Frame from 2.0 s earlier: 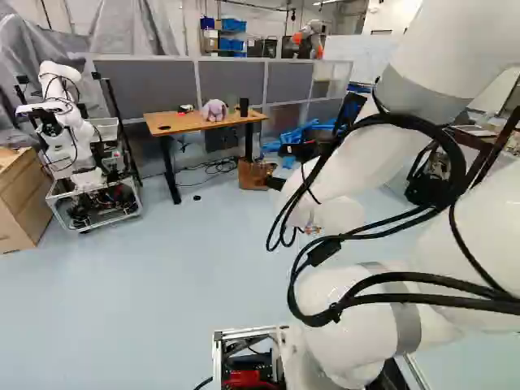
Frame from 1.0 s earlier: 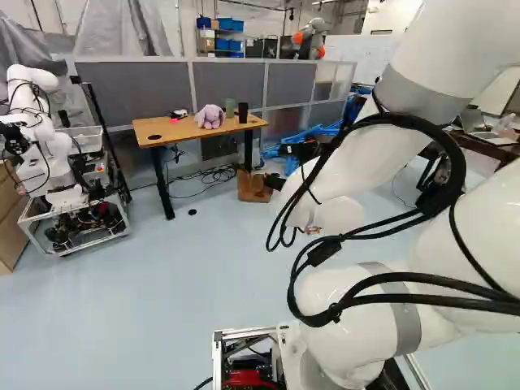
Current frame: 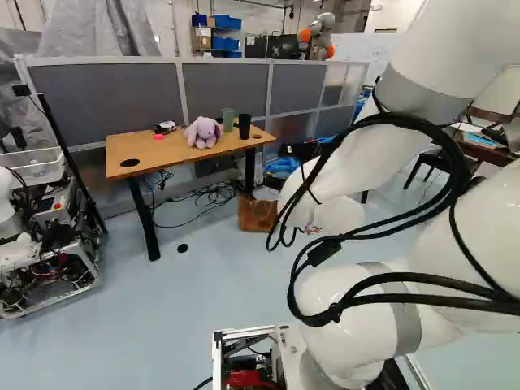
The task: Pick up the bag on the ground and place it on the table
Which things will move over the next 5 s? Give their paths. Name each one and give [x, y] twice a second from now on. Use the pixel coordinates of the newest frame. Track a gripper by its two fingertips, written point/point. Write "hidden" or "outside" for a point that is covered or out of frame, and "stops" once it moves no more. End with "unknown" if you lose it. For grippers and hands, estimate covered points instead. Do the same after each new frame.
brown paper bag: [259, 214] [260, 230] [260, 240] [260, 249] stops
robot's right gripper: [268, 179]/[303, 179] [268, 179]/[303, 179] [268, 179]/[303, 179] [268, 179]/[303, 178] [267, 175]/[301, 175] [265, 170]/[297, 170] [265, 171]/[296, 173] [265, 184]/[294, 188] [261, 190]/[289, 195] [256, 190]/[282, 195] [251, 191]/[276, 196]

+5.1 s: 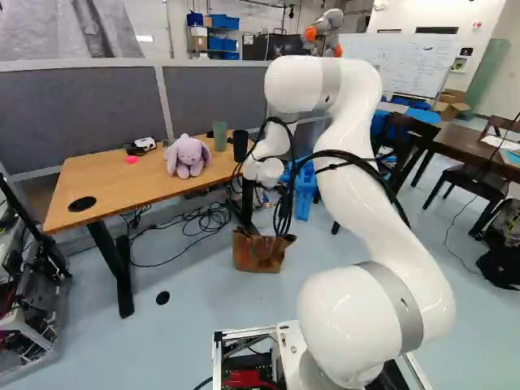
robot's right gripper: [251, 192]/[275, 196] [251, 200]/[275, 204] [250, 208]/[274, 213] [250, 215]/[273, 220] [250, 219]/[272, 226] [251, 222]/[271, 234] [252, 224]/[268, 241] [254, 227]/[265, 247] [255, 231]/[262, 253] [255, 235]/[262, 257] [255, 239]/[261, 261]

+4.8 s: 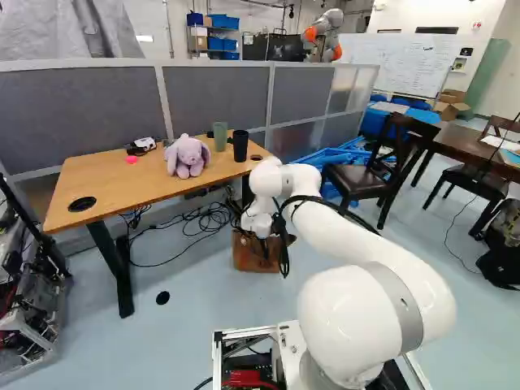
brown paper bag: [260, 251] [260, 251] [260, 252] [261, 248] [261, 243] [261, 238] [261, 233] [261, 229] [261, 224] stops
robot's right gripper: [255, 238]/[262, 259] [255, 243]/[260, 258] [258, 250]/[258, 250] [258, 246]/[258, 246] [258, 242]/[259, 242] [259, 237]/[259, 238] [259, 233]/[259, 234] [260, 228]/[260, 229] [260, 224]/[260, 224] stops

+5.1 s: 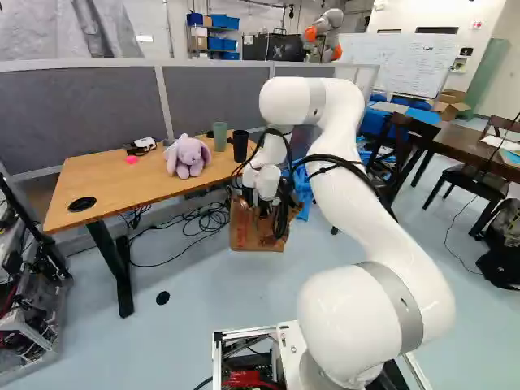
brown paper bag: [261, 223] [261, 224] [261, 217] [263, 213] [265, 209] [265, 206] [265, 200] [267, 193] [269, 184] [270, 176] [266, 169]
robot's right gripper: [259, 223]/[259, 224] [258, 224]/[258, 224] [258, 217]/[259, 218] [260, 212]/[260, 213] [262, 211]/[262, 212] [262, 208]/[262, 209] [263, 200]/[264, 200] [266, 193]/[267, 194] [268, 186]/[269, 187] [270, 176]/[270, 177] [265, 170]/[265, 171]

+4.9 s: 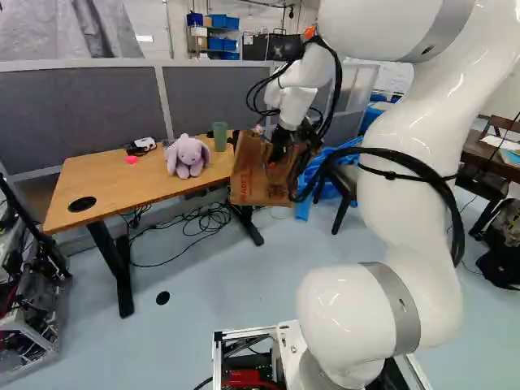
brown paper bag: [267, 170] [262, 166] [260, 161] [259, 154] [260, 149] stops
robot's right gripper: [267, 171]/[267, 172] [262, 171]/[262, 171] [261, 165]/[262, 166] [262, 157]/[262, 157] [262, 151]/[263, 152] stops

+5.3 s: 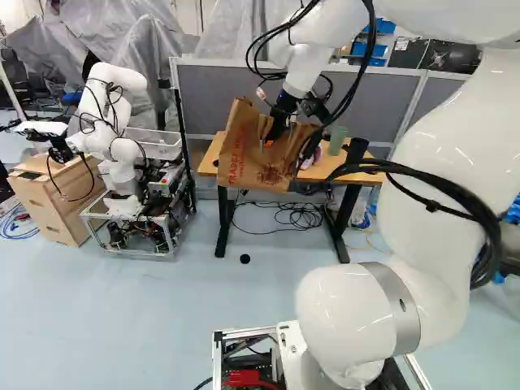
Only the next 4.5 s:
robot's right gripper: [262, 151]/[263, 152] [262, 151]/[263, 152] [262, 151]/[263, 152] [262, 151]/[263, 152] [262, 151]/[263, 151] [262, 152]/[262, 152] [259, 155]/[259, 155] [258, 157]/[258, 157] [256, 153]/[259, 161] [256, 139]/[264, 160]

